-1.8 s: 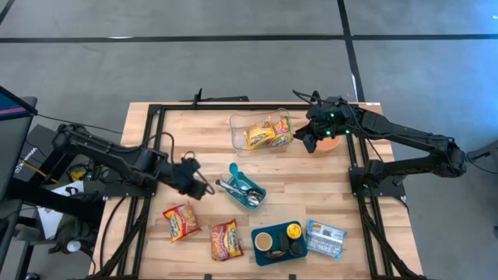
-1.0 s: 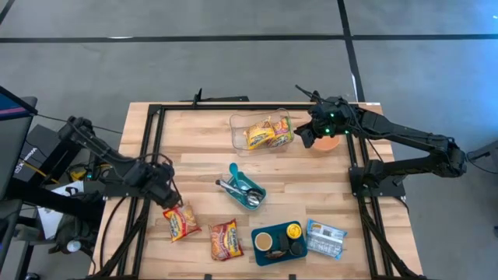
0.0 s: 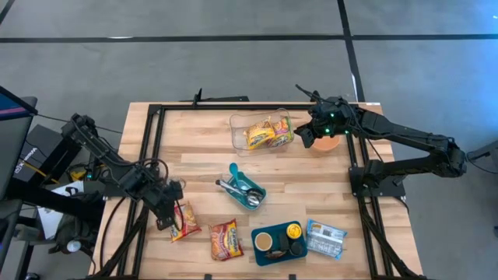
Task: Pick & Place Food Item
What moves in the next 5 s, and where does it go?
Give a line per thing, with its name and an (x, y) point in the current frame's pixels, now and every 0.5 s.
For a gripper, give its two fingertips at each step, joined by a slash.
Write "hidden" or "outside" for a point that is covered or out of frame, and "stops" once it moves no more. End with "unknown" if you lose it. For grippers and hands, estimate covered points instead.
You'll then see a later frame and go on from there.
robot's left gripper: (171, 208)/(173, 215) (172, 215)/(170, 223) (170, 214)/(167, 222) (169, 212)/(167, 222) (167, 205)/(163, 221) (168, 206)/(164, 222) (168, 207)/(165, 221) (168, 211)/(166, 218) (167, 214)/(167, 216) stops

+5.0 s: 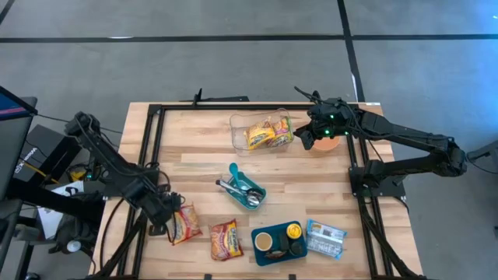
red ramen packet: (184, 224) (189, 226) (195, 230) (207, 229) (218, 220) (224, 199) (229, 164) (225, 131) (217, 101) (221, 103) (251, 107)
robot's left gripper: (169, 217)/(169, 217) (174, 222)/(174, 222) (180, 228)/(180, 228) (194, 231)/(194, 231) (208, 225)/(208, 225) (222, 203)/(222, 203) (230, 170)/(230, 170) (230, 130)/(230, 130) (221, 102)/(221, 102) (223, 102)/(223, 102) (254, 108)/(254, 108)
robot's right gripper: (294, 133)/(296, 131) (294, 133)/(296, 131) (294, 133)/(296, 131) (294, 133)/(296, 131) (294, 133)/(296, 131) (294, 133)/(296, 131) (293, 133)/(296, 131) (293, 133)/(296, 131) (293, 133)/(296, 131) (294, 131)/(297, 128) (298, 124)/(300, 121)

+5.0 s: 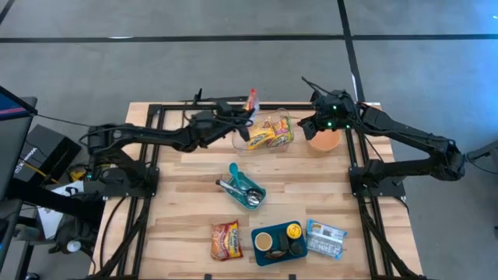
red ramen packet: (251, 107) (250, 115) (249, 122) (248, 126) (248, 126) (245, 128) stops
robot's left gripper: (254, 108)/(254, 108) (258, 120)/(258, 120) (254, 126)/(254, 126) (251, 125)/(251, 125) (251, 125)/(255, 128) (253, 128)/(259, 133) (252, 118)/(258, 124) (239, 133)/(241, 138) (225, 181)/(221, 188) (207, 215)/(207, 217) (188, 201)/(188, 201)

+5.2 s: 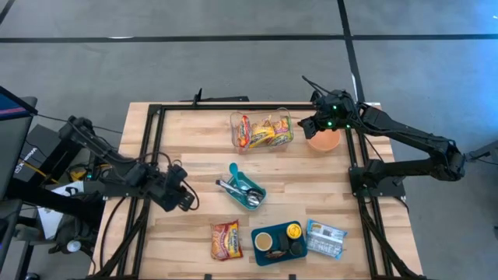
robot's left gripper: (189, 194)/(189, 194) (218, 203)/(218, 203) (231, 211)/(231, 211) (216, 220)/(216, 220) (208, 225)/(208, 226) (211, 221)/(211, 222) (213, 217)/(209, 227) (216, 221)/(210, 233) (218, 224)/(212, 235) (218, 226)/(214, 234) (216, 229)/(214, 234)

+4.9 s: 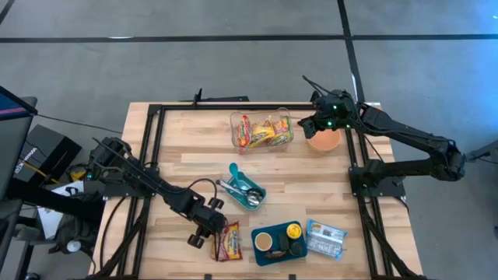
maroon ramen packet: (226, 241) (226, 242) (226, 243) (230, 226) (230, 200) (232, 176) (238, 151) (246, 137) (259, 134) (267, 136) (268, 137)
robot's left gripper: (216, 229)/(213, 235) (215, 232)/(215, 232) (216, 232)/(216, 232) (221, 225)/(221, 225) (223, 197)/(223, 197) (226, 170)/(226, 170) (231, 145)/(231, 145) (236, 125)/(236, 125) (254, 127)/(254, 127) (260, 128)/(260, 128) (261, 129)/(261, 129)
robot's right gripper: (298, 123)/(301, 121) (298, 123)/(301, 121) (298, 123)/(301, 121) (298, 123)/(301, 121) (298, 123)/(301, 121) (298, 123)/(301, 121) (298, 123)/(301, 121) (298, 123)/(301, 121) (298, 123)/(301, 121) (294, 130)/(296, 127) (289, 132)/(290, 128)

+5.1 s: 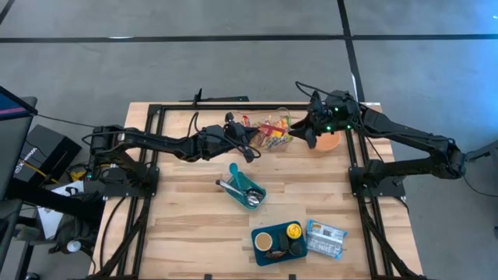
maroon ramen packet: (268, 137) (268, 138) (268, 138) (268, 138) (269, 138) (272, 137) (278, 134) (280, 130) (274, 125) (263, 122) (254, 119)
robot's left gripper: (261, 129)/(261, 129) (262, 130)/(262, 130) (262, 130)/(262, 130) (262, 130)/(262, 130) (262, 130)/(262, 130) (260, 127)/(262, 131) (251, 125)/(257, 134) (244, 120)/(248, 128) (242, 118)/(246, 124) stops
robot's right gripper: (288, 133)/(290, 127) (282, 134)/(284, 127) (276, 139)/(278, 132) (277, 136)/(278, 133) (277, 135)/(277, 135) (277, 135)/(277, 135) (278, 132)/(278, 132) (281, 125)/(281, 125) (277, 118)/(277, 118) (263, 113)/(263, 113) (259, 114)/(259, 114)

